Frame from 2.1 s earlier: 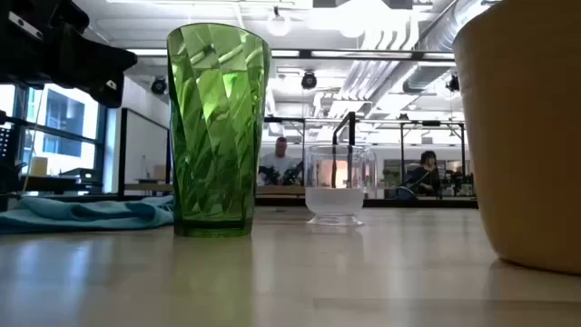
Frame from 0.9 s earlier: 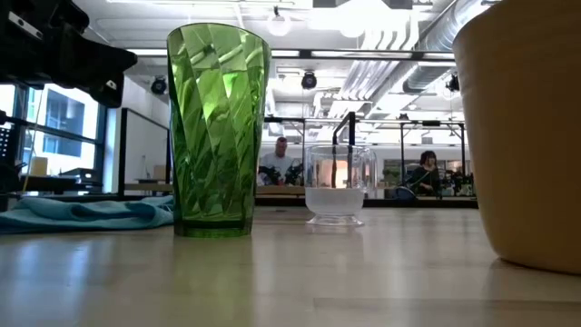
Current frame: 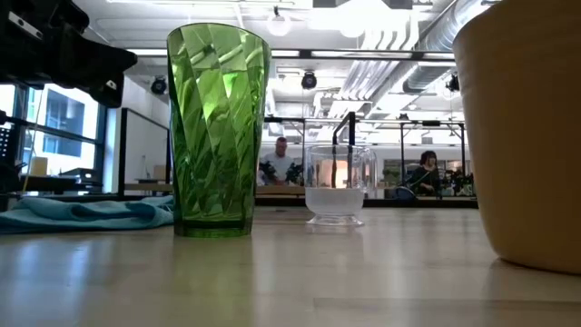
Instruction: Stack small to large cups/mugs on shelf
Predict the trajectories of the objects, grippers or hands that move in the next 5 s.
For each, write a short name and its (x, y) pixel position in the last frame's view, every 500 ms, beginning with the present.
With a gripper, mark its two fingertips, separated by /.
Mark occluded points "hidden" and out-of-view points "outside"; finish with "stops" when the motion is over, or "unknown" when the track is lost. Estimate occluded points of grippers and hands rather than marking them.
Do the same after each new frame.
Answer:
robot's left gripper: (134, 59)/(134, 59) (129, 43)/(129, 43) (128, 37)/(128, 37) (130, 65)/(130, 65) (129, 63)/(129, 63) (117, 23)/(117, 23) outside (201, 45)/(201, 45) (211, 39)/(205, 28) (208, 68)/(199, 50) (218, 70)/(210, 52)
robot's right gripper: (456, 86)/(449, 90) (456, 86)/(448, 90) (456, 82)/(449, 90) (456, 84)/(449, 92) (455, 75)/(448, 82) (449, 59)/(443, 66) (449, 61)/(443, 69) (448, 77)/(443, 84) (449, 89)/(443, 96) stops

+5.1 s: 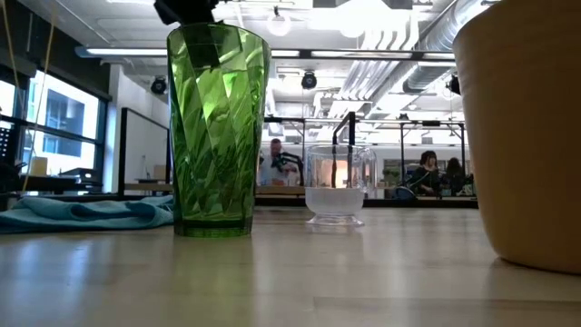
green faceted tumbler: (217, 128) (217, 128) (214, 128) (209, 130) (205, 129) (208, 119) (214, 118) (211, 116) (198, 125) (190, 133) (190, 141)
robot's left gripper: (224, 71)/(217, 53) (221, 93)/(214, 78) (224, 94)/(218, 80) (221, 94)/(220, 92) (212, 95)/(212, 95) (225, 72)/(225, 72) (221, 92)/(221, 92) (210, 91)/(210, 91) (195, 100)/(195, 100) (186, 106)/(186, 106) (188, 117)/(188, 117)

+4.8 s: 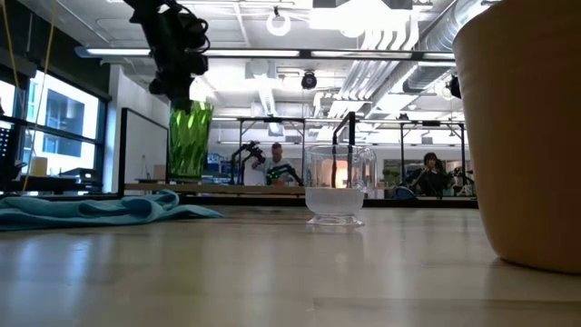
robot's left gripper: (187, 114)/(187, 114) (186, 118)/(186, 118) (185, 119)/(186, 118) (186, 117)/(189, 115) (199, 83)/(203, 79) (231, 37)/(230, 27) outside outside (246, 16)/outside (227, 5)/outside outside
robot's right gripper: (449, 95)/(443, 102) (449, 95)/(443, 102) (449, 95)/(443, 102) (449, 95)/(443, 102) (449, 96)/(443, 102) (449, 95)/(443, 102) (449, 96)/(444, 102) (458, 69)/(449, 78) (477, 8)/(465, 20) (457, 9)/(445, 23) outside/(425, 5)

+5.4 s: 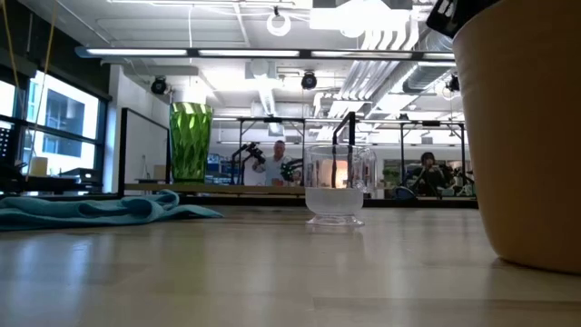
orange cup: (537, 133) (537, 133) (537, 133) (528, 124) (512, 109) (496, 94) (400, 61) (315, 46) (280, 75) (258, 92) (249, 107)
robot's left gripper: outside outside outside outside outside outside (146, 3)/outside (133, 14)/(125, 5) (122, 21)/(114, 12) stops
robot's right gripper: (455, 24)/(443, 41) (476, 47)/(463, 66) (470, 84)/(456, 102) (471, 92)/(460, 107) (466, 101)/(463, 104) (424, 67)/(423, 68) (358, 11)/(358, 11) (305, 30)/(305, 30) (279, 79)/(279, 79) (262, 78)/(262, 78) (258, 88)/(258, 88)

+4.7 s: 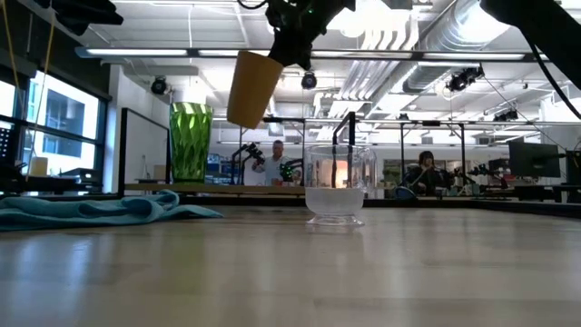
orange cup: (252, 89) (246, 119) (248, 131) (253, 135) (249, 145) (252, 150) stops
robot's left gripper: (122, 21)/(115, 12) (123, 21)/(117, 12) (123, 23)/(117, 14) (123, 23)/(118, 14) (123, 23)/(118, 14) (121, 26)/(116, 17) (122, 26)/(116, 17) (121, 27)/(116, 19) (121, 27)/(116, 18) (119, 32)/(114, 24) (119, 32)/(114, 24)
robot's right gripper: (262, 78)/(262, 78) (257, 107)/(257, 107) (260, 117)/(260, 117) (265, 122)/(265, 122) (260, 130)/(260, 130) (263, 134)/(263, 134) stops

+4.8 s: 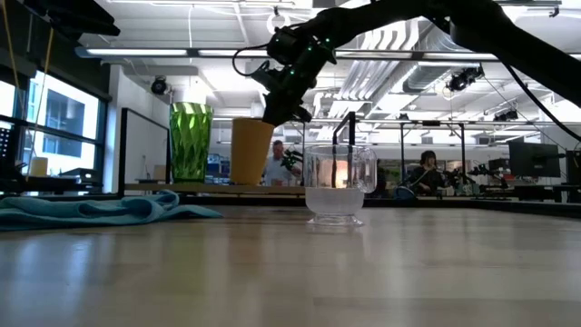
robot's left gripper: (119, 32)/(114, 24) (119, 32)/(114, 24) (119, 32)/(114, 24) (118, 32)/(113, 24) (118, 32)/(113, 24) (118, 32)/(113, 24) (118, 32)/(112, 24) (119, 28)/(114, 19) (123, 21)/(117, 10) stops
robot's right gripper: (260, 136)/(261, 136) (262, 137)/(263, 137) (259, 135)/(263, 137) (258, 135)/(263, 138) (260, 136)/(265, 139) (258, 124)/(264, 128) (262, 120)/(269, 125) (285, 83)/(290, 89) (302, 39)/(305, 50) outside outside

